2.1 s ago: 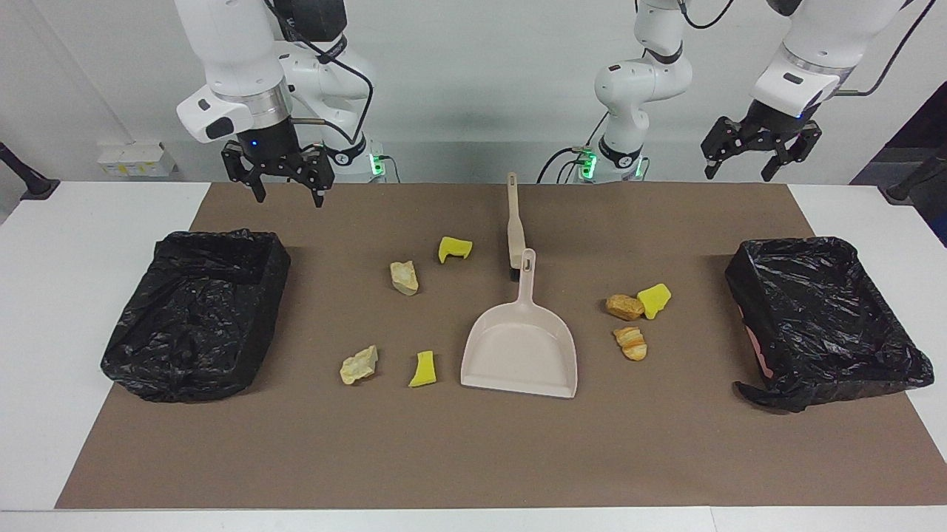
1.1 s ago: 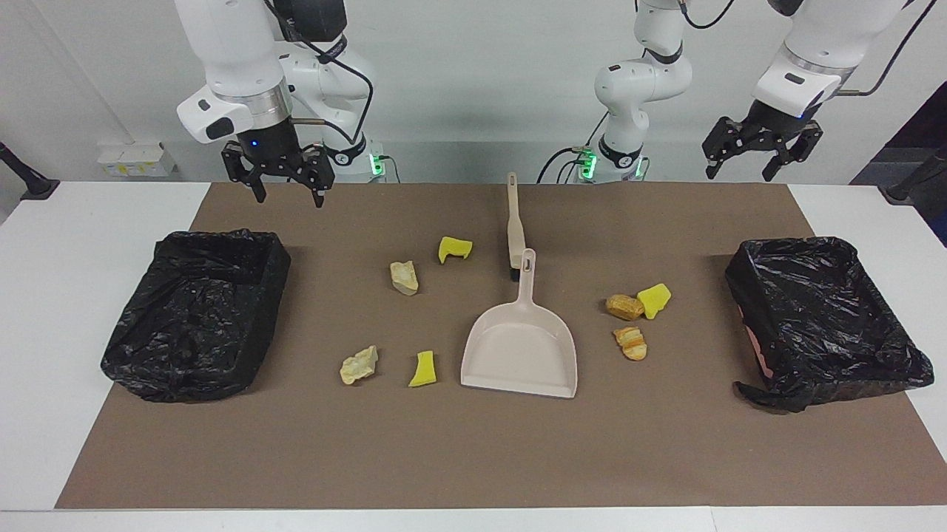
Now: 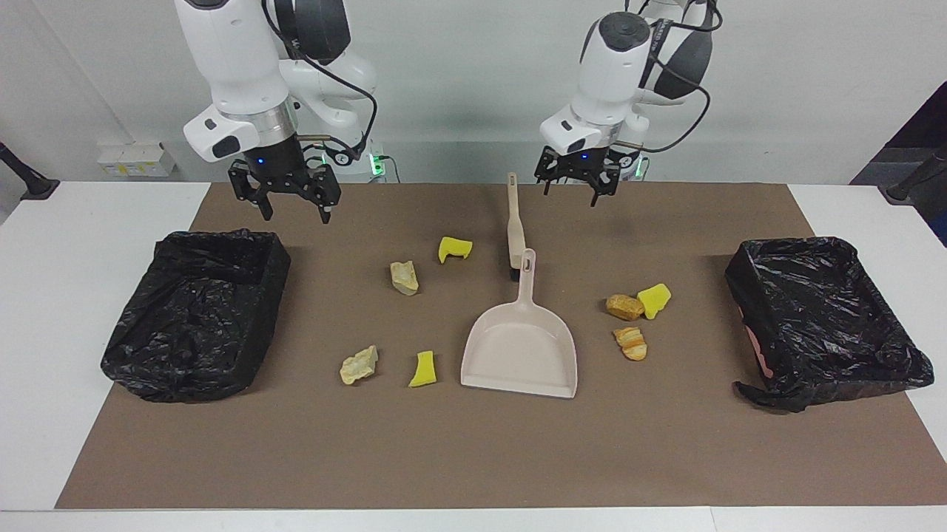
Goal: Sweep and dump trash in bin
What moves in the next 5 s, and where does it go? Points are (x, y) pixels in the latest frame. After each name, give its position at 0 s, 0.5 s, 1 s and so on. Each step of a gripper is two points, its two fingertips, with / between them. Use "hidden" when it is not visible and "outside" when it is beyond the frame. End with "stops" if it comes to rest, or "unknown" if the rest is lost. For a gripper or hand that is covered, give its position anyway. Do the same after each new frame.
beige dustpan: (519, 344) (519, 344) (519, 344) (519, 344) (519, 344) (519, 344) (519, 344) (526, 344) (534, 344) stops
beige hand brush: (515, 232) (515, 232) (515, 232) (515, 232) (530, 233) (578, 233) (636, 265) (663, 284) (684, 298) (687, 290) (664, 281)
robot's left gripper: (546, 194)/(589, 204) (506, 202)/(542, 212) (497, 204)/(530, 213) (504, 210)/(522, 215) (524, 214)/(534, 217) (582, 205)/(593, 209) (628, 232)/(640, 234) (668, 268)/(679, 268) (669, 269)/(680, 269) (676, 263)/(686, 262) (645, 255)/(655, 254)
robot's right gripper: (273, 218)/(326, 221) (322, 252)/(372, 257) (360, 282)/(408, 287) (390, 286)/(437, 289) (449, 284)/(494, 285) (497, 291)/(537, 292) (505, 288)/(539, 289) (507, 290)/(533, 291) (515, 289)/(529, 288) (498, 297)/(511, 292) (485, 307)/(494, 298)

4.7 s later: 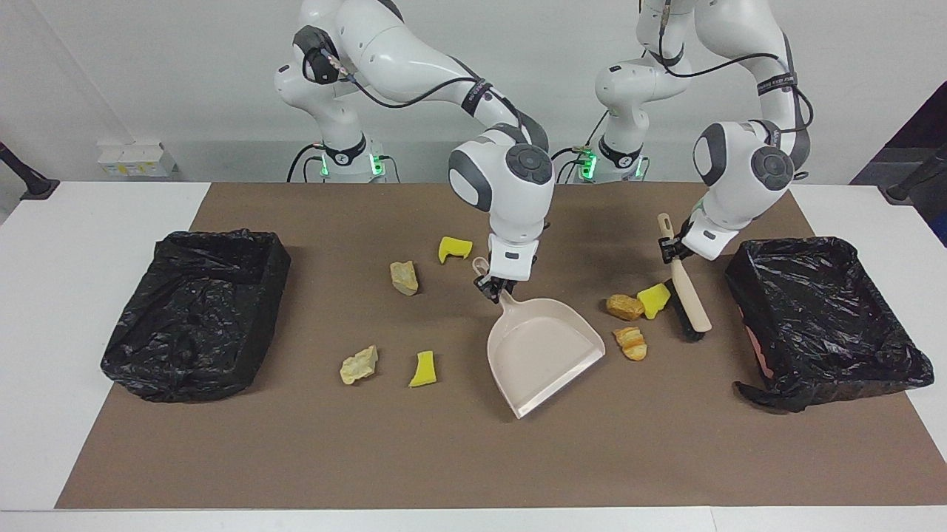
beige dustpan: (539, 346) (532, 341) (521, 339) (509, 338) (503, 336) stops
beige hand brush: (687, 287) (654, 279) (637, 279) (619, 284) (590, 287) (564, 287) (555, 291) (627, 327) (658, 340) (612, 317) (566, 301)
yellow sponge piece: (653, 300) (638, 299) (621, 299) (603, 302) (570, 302) (538, 299) (512, 299) (515, 300) (515, 300) (515, 299) (507, 300)
brown bread roll: (623, 306) (620, 311) (604, 312) (586, 317) (564, 322) (534, 324) (505, 323) (505, 322) (505, 322) (505, 321) (495, 321)
small striped croissant: (630, 343) (630, 343) (630, 343) (626, 347) (622, 350) (621, 350) (621, 350) (621, 350) (621, 350) (590, 351) (544, 349)
robot's left gripper: (666, 261)/(676, 259) (628, 254)/(638, 251) (610, 256)/(620, 254) (607, 262)/(617, 260) (573, 262)/(583, 261) (533, 258)/(543, 258) (540, 261)/(551, 262) (614, 295)/(626, 295) (651, 306)/(662, 305) (601, 284)/(612, 284) (532, 261)/(543, 262)
robot's right gripper: (494, 301)/(505, 294) (481, 311)/(488, 300) (467, 320)/(472, 308) (455, 329)/(456, 317) (447, 335)/(446, 323) stops

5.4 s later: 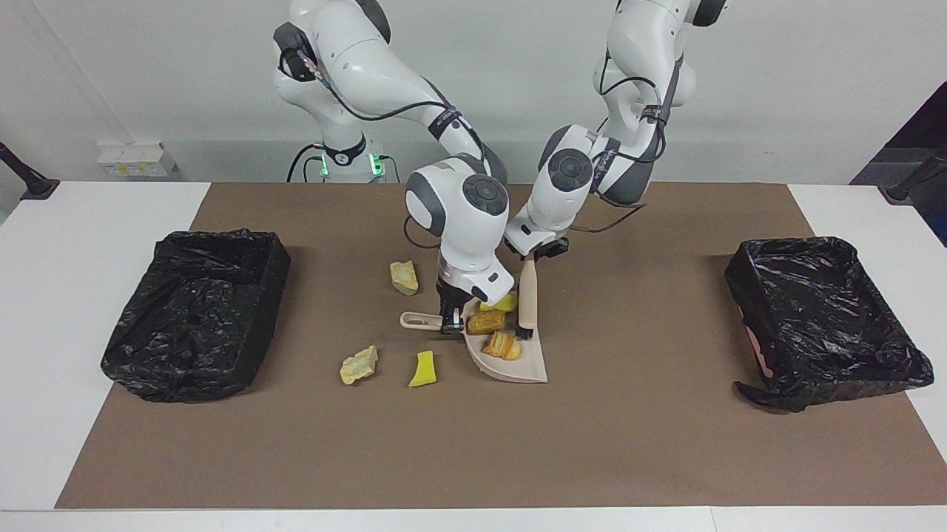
beige dustpan: (499, 331) (499, 331) (496, 333) (483, 334) (443, 326) (346, 313) (215, 301) (167, 288) (160, 282) (147, 273) (136, 265)
beige hand brush: (528, 290) (551, 266) (568, 239) (549, 227) (527, 225) (529, 230) stops
yellow sponge piece: (499, 301) (499, 302) (498, 305) (488, 304) (453, 295) (366, 282) (244, 270) (198, 259) (194, 257) (201, 261) (207, 266)
brown bread roll: (485, 322) (485, 322) (483, 324) (471, 324) (432, 313) (338, 299) (210, 287) (164, 273) (188, 280) (227, 304) (235, 316)
small striped croissant: (502, 346) (502, 347) (499, 349) (486, 350) (445, 342) (347, 330) (214, 318) (165, 305) (179, 306) (201, 310) (201, 310)
robot's left gripper: (523, 259)/(533, 260) (540, 247)/(552, 248) (561, 207)/(573, 206) (540, 202)/(550, 202) (514, 204)/(524, 203) (515, 210)/(524, 209) (517, 220)/(541, 218) (544, 245)/(580, 244) (612, 250)/(653, 250) (672, 239)/(716, 241) (708, 210)/(755, 212)
robot's right gripper: (445, 332)/(443, 320) (444, 334)/(443, 321) (444, 334)/(443, 322) (435, 335)/(434, 322) (380, 314)/(383, 301) (283, 295)/(290, 282) (138, 283)/(149, 270) (80, 263)/(91, 250) (86, 257)/(94, 244) (85, 241)/(92, 227) (57, 219)/(63, 204)

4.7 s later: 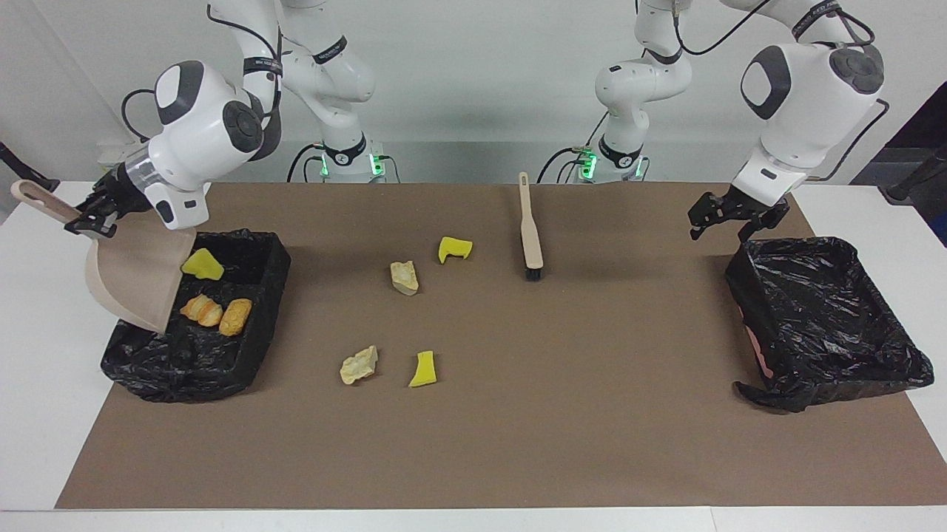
beige dustpan: (135, 266) (138, 264) (203, 290) (316, 330) (436, 374) (504, 372) (540, 365) stops
robot's left gripper: (695, 237)/(739, 239) (719, 181)/(769, 184) (717, 174)/(768, 177) (717, 172)/(767, 175) (717, 172)/(767, 175) (717, 172)/(767, 175) (714, 173)/(767, 175) (714, 174)/(767, 176) (720, 174)/(772, 176) stops
robot's right gripper: (74, 231)/(79, 217) (63, 210)/(70, 195) (139, 235)/(150, 224) (269, 263)/(287, 258) (416, 304)/(433, 304) (498, 314)/(512, 314) (524, 308)/(538, 308) (530, 306)/(544, 306) (524, 307)/(545, 307) (495, 303)/(534, 305) (393, 275)/(442, 286)

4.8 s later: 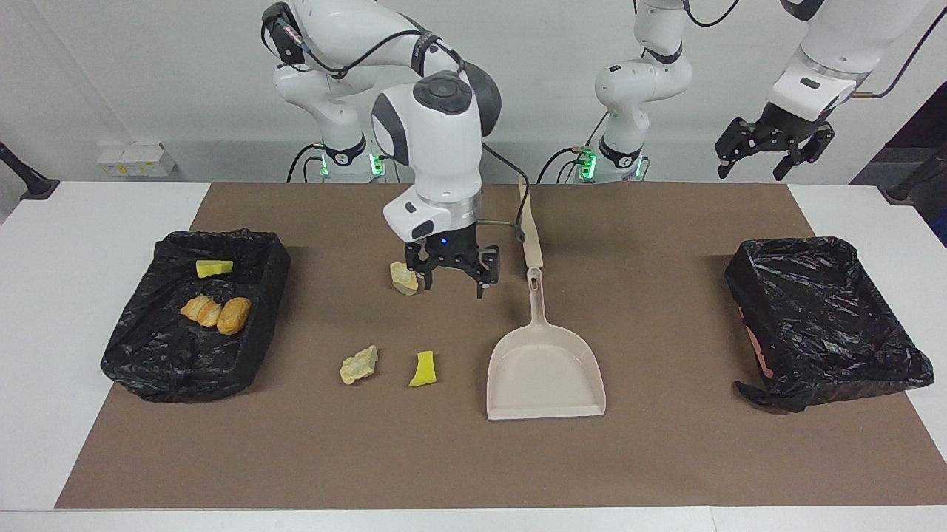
beige hand brush: (530, 233) (530, 233) (530, 233) (530, 233) (530, 233) (530, 233) (530, 233) (529, 233) (515, 226) (462, 217) (412, 226)
robot's left gripper: (725, 174)/(777, 175) (725, 174)/(777, 175) (725, 174)/(777, 175) (725, 174)/(777, 175) (725, 174)/(777, 175) (720, 175)/(772, 177) (653, 245)/(706, 254) (552, 280)/(598, 291) (518, 278)/(558, 288) (518, 285)/(558, 295) (520, 291)/(560, 302)
robot's right gripper: (430, 287)/(476, 295) (330, 252)/(380, 265) (337, 207)/(387, 217) (428, 186)/(475, 192) (495, 195)/(535, 200) (511, 195)/(547, 199) (514, 207)/(542, 210) (520, 206)/(535, 207) (515, 198)/(525, 199) (466, 190)/(476, 192) (421, 193)/(430, 197)

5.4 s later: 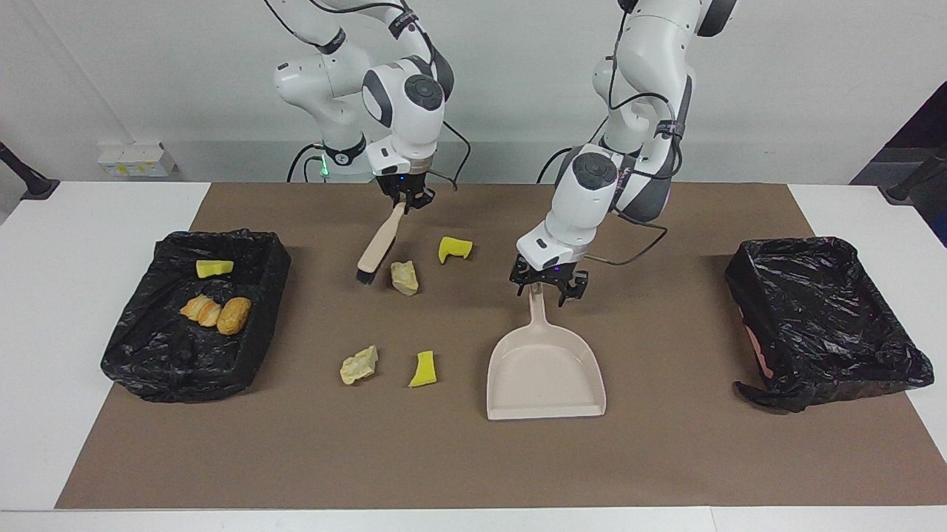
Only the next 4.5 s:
beige dustpan: (545, 366) (544, 366) (537, 368) (549, 370) (589, 345) (575, 311) (548, 292) stops
beige hand brush: (383, 239) (390, 267) (429, 285) (455, 271) (443, 240) (441, 213) (455, 213) (464, 248) (483, 278) (512, 273)
pale bread chunk: (404, 276) (410, 279) (449, 301) (470, 301) (458, 299) (460, 299) (460, 299) (462, 300) (486, 318) (516, 328)
notched yellow sponge piece: (454, 248) (454, 248) (454, 248) (454, 248) (454, 248) (454, 248) (454, 248) (474, 271) (508, 290) (552, 288)
robot's left gripper: (521, 295)/(559, 304) (533, 304)/(555, 310) (544, 309)/(559, 312) (581, 317)/(594, 325) (651, 306)/(659, 318) (630, 285)/(635, 297) (603, 272)/(607, 283) stops
robot's right gripper: (397, 208)/(406, 212) (398, 234)/(408, 237) (435, 248)/(446, 250) (456, 238)/(466, 239) (445, 202)/(456, 203) (453, 172)/(462, 177) (477, 184)/(485, 189) (483, 221)/(491, 226) (500, 245)/(509, 249) (516, 237)/(527, 238)

